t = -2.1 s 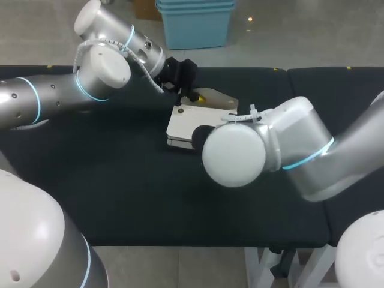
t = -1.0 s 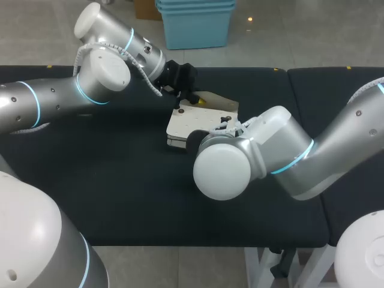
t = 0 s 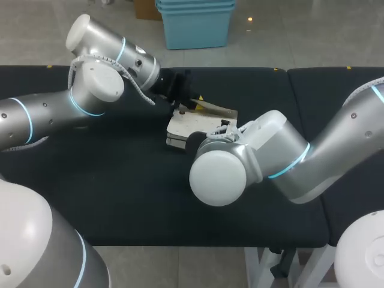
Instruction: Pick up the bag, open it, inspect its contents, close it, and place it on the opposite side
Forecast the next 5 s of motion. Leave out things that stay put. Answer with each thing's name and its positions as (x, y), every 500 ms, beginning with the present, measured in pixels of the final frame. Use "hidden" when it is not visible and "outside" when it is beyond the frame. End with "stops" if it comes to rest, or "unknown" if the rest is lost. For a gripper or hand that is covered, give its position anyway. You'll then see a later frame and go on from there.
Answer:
robot's left gripper: (201, 105) (201, 111) (196, 106) (194, 101) (195, 104) (194, 112) (191, 117) (187, 121) (190, 121) (188, 121) (189, 116)

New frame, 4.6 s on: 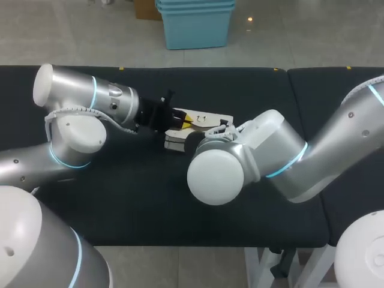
robot's left gripper: (188, 121) (188, 115) (183, 109) (179, 104) (175, 100) (177, 83) (170, 97) (167, 102) (164, 104) (165, 109) (169, 112)
robot's right gripper: (218, 141) (219, 141) (217, 135) (228, 122) (232, 116) (235, 109) (244, 111) (247, 113) (246, 117) (240, 119) (238, 124)

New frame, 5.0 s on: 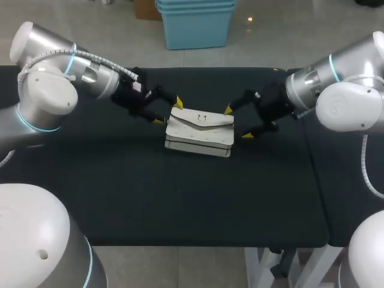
white handbag: (200, 132) (200, 132) (199, 132) (196, 132) (196, 132) (196, 133) (196, 132) (195, 132) (197, 131) (210, 129) (215, 128)
robot's left gripper: (169, 112) (172, 114) (171, 116) (170, 118) (169, 119) (168, 119) (160, 113) (149, 114) (143, 114) (138, 109) (139, 107)
robot's right gripper: (238, 124) (229, 124) (226, 125) (225, 128) (226, 128) (226, 127) (230, 130) (228, 134) (227, 134) (244, 127) (245, 127)

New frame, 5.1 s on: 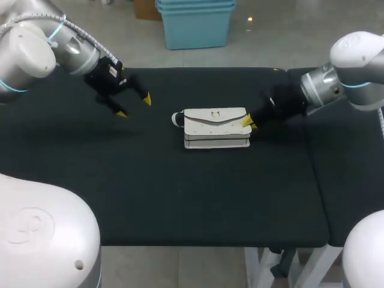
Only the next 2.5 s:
white handbag: (216, 128) (250, 109) (280, 97) (289, 93) (299, 88) (309, 83)
robot's left gripper: (136, 106) (119, 95) (112, 91) (107, 89) (102, 83) (98, 77)
robot's right gripper: (247, 126) (281, 106) (313, 93) (319, 90) (335, 85) (346, 80)

